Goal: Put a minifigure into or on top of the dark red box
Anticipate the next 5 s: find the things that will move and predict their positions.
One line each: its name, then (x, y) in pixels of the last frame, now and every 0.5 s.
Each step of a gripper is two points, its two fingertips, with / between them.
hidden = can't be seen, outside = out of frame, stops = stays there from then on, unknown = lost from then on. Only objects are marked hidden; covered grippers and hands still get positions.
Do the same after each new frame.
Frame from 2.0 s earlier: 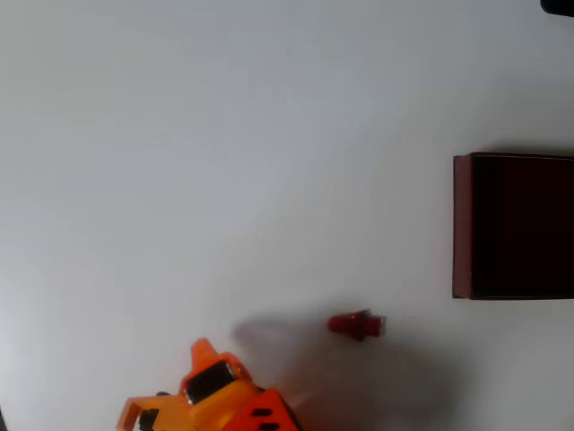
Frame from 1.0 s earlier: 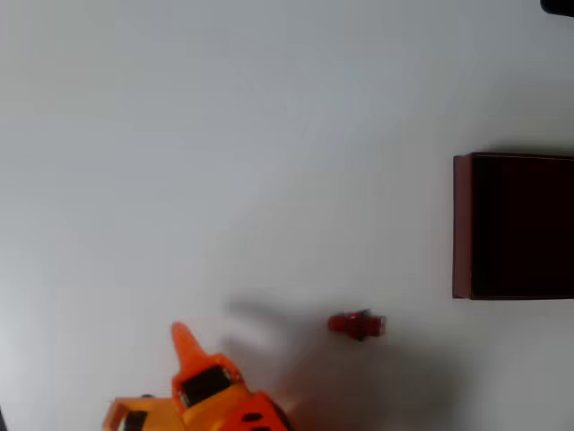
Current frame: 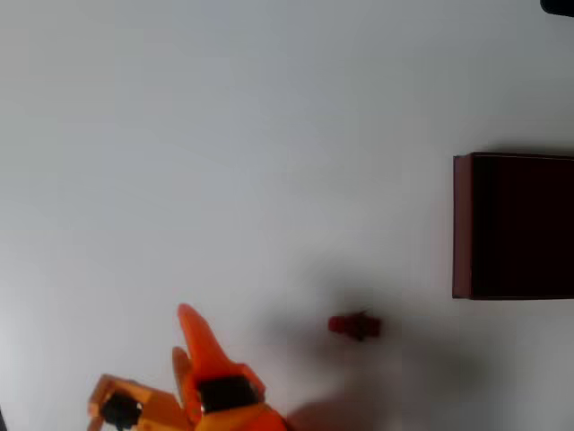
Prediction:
gripper: (178, 348)/(182, 311) (204, 340)/(212, 293) (222, 329)/(238, 281) (255, 334)/(276, 288) (333, 314)/(357, 272) (336, 308)/(350, 262) (347, 319)/(359, 273) (352, 327)/(368, 280) (363, 340)/(385, 300) (365, 341)/(390, 307) (339, 344)/(367, 317)

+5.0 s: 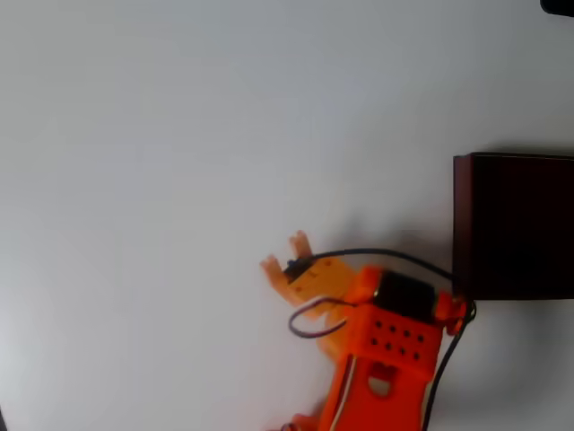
gripper: (339, 344)/(367, 317) (325, 343)/(352, 317) (306, 311)/(336, 295) (330, 335)/(374, 349) (333, 318)/(362, 352) (361, 277)/(373, 318) (393, 311)/(393, 355) (376, 296)/(375, 339) (376, 319)/(373, 362) (374, 313)/(371, 357) (365, 311)/(364, 354)

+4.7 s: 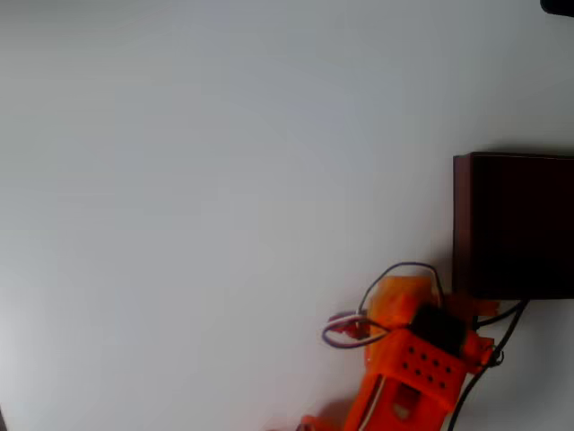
red minifigure: (357, 325) (357, 325) (357, 325) (356, 323) (352, 328) (388, 311) hidden hidden hidden hidden hidden
gripper: (370, 312)/(368, 355) (365, 309)/(363, 351) (365, 300)/(364, 332) (364, 298)/(364, 322) (362, 302)/(363, 314) (388, 319)/(391, 329) (471, 282)/(477, 291) (523, 266)/(530, 274) (541, 236)/(550, 242) (520, 202)/(538, 208) (519, 202)/(562, 207)

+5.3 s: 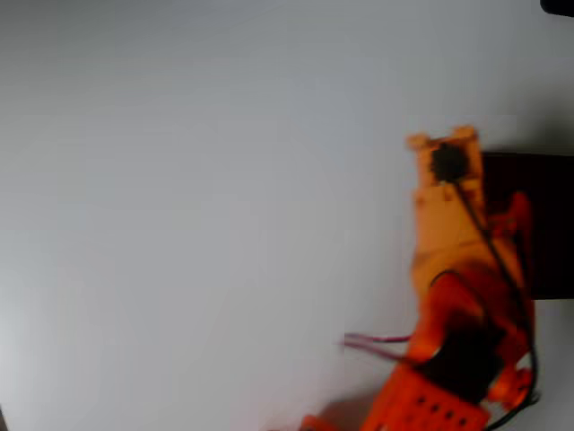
gripper: (469, 205)/(513, 197) (348, 253)/(386, 233) (269, 289)/(289, 267) (259, 326)/(258, 308) (221, 334)/(221, 334) (199, 345)/(199, 344) (193, 351)/(193, 351) (193, 351)/(193, 351) (209, 342)/(209, 342) (245, 329)/(245, 329) (246, 329)/(246, 329)

